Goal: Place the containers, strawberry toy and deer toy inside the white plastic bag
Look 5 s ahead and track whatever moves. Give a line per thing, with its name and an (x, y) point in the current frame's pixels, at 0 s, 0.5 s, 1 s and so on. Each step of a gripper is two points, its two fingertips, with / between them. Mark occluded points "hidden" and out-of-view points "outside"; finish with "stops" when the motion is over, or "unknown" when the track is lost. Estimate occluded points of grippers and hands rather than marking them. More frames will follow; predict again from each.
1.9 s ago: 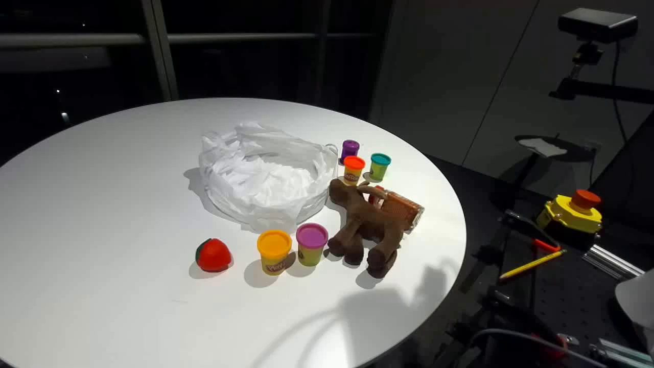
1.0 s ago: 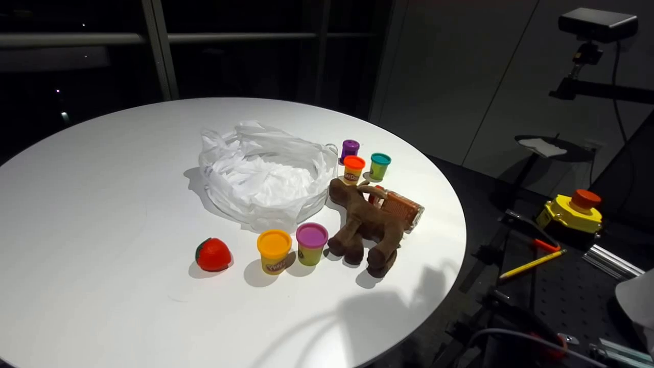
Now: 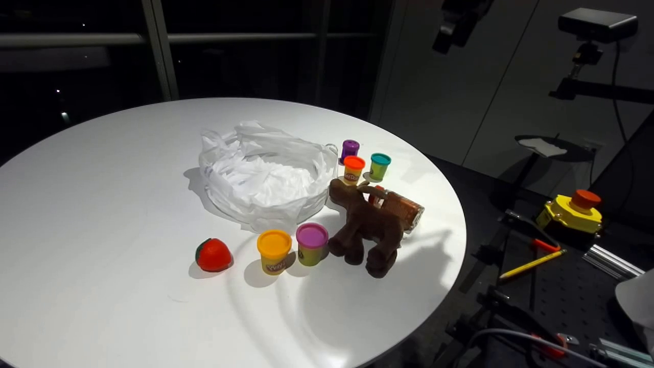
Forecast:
small yellow tub with teal lid: (379, 167) (379, 167) (379, 167) (379, 167) (379, 167) (380, 167) (383, 166) (373, 163) (345, 157) (318, 151) (299, 156)
gripper: (455, 46)/(439, 53) (420, 97)/(399, 105) (409, 132)/(388, 140) (399, 153)/(377, 162) (388, 156)/(366, 164) (390, 155)/(367, 162) (397, 159)/(376, 166) (391, 159)/(379, 164) (380, 111)/(366, 118) (328, 135)/(313, 144) (303, 153)/(288, 162)

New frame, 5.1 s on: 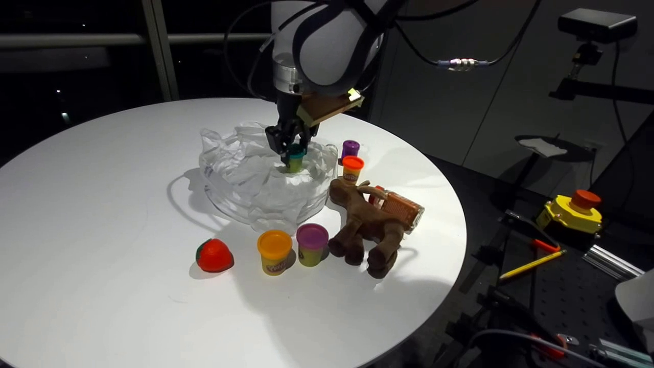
small purple jar: (349, 152) (349, 152) (349, 152) (349, 152) (349, 152) (349, 152) (353, 151) (352, 143) (334, 127) (319, 130) (317, 151)
gripper: (301, 152)/(286, 161) (301, 112)/(271, 122) (364, 91)/(335, 98) (375, 123)/(347, 130) (371, 137)/(344, 143) (365, 139)/(338, 143) (363, 144)/(344, 147) (361, 143)/(346, 144) (339, 107)/(324, 109) (327, 125)/(312, 131) (323, 156)/(308, 161)

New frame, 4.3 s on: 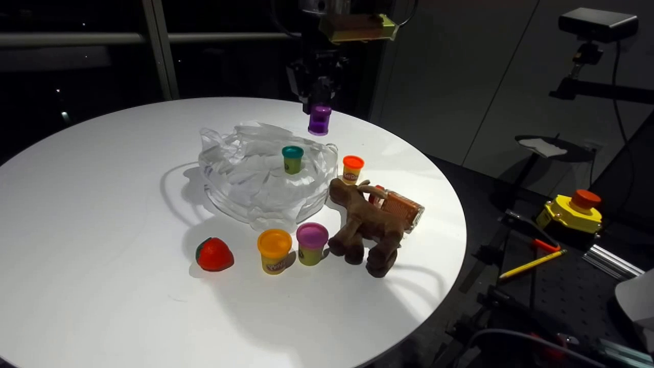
small purple jar: (320, 120) (318, 141) (315, 162) (314, 179) stops
small yellow tub with red lid: (353, 170) (353, 170) (353, 170) (353, 170) (353, 170) (353, 170) (353, 169) (354, 167) (355, 165) (346, 141) (326, 143)
gripper: (325, 109)/(308, 113) (330, 145)/(315, 151) (317, 162)/(301, 167) (319, 167)/(300, 173) (338, 131)/(308, 136) (371, 134)/(346, 142) (373, 150)/(351, 160) (370, 158)/(349, 169) (361, 163)/(346, 171) (357, 132)/(344, 138) (326, 127)/(311, 135)

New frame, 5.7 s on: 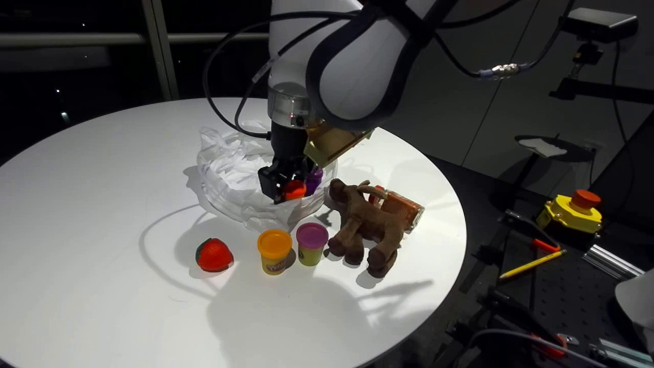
gripper: (295, 194)/(280, 206) (286, 186)/(264, 203) (267, 121)/(233, 140) (352, 102)/(328, 122) (408, 147)/(398, 169) (423, 185)/(419, 210) (413, 197)/(408, 223) (410, 191)/(402, 215) (416, 188)/(407, 209) (421, 192)/(410, 213) (419, 196)/(407, 217)

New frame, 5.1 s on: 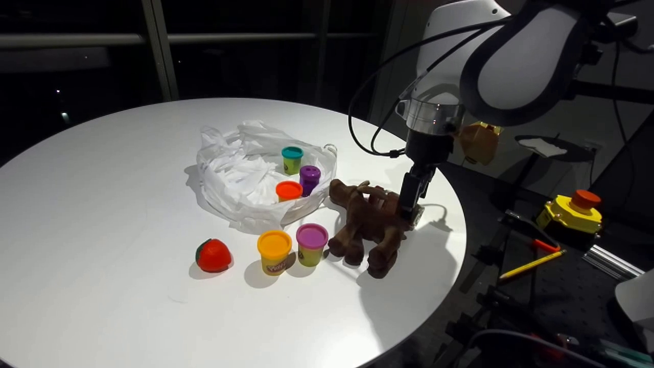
spice bottle with red cap: (396, 208) (396, 208) (398, 206) (388, 159) (343, 155) (296, 155) (254, 156) (253, 165) (252, 173) stops
gripper: (418, 197)/(406, 218) (415, 201)/(403, 222) (409, 211)/(402, 223) (400, 169)/(392, 179) (366, 113)/(355, 125) (306, 160)/(294, 174) (268, 161)/(254, 174) (265, 162)/(252, 175) (267, 149)/(245, 171) (263, 122)/(228, 151) (291, 196)/(260, 240)

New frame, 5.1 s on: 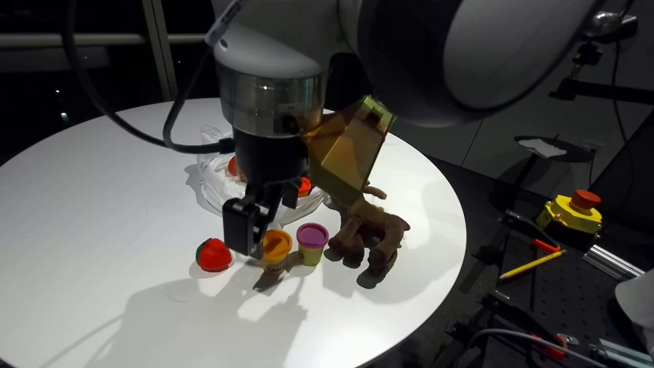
gripper: (287, 205)/(256, 251) (263, 240)/(235, 296) (245, 227)/(222, 285) (235, 240)/(215, 298) (229, 236)/(208, 292) (221, 225)/(200, 278) (205, 186)/(180, 225) (211, 192)/(188, 231) (212, 193)/(188, 232) (208, 194)/(183, 238) (201, 200)/(180, 246)

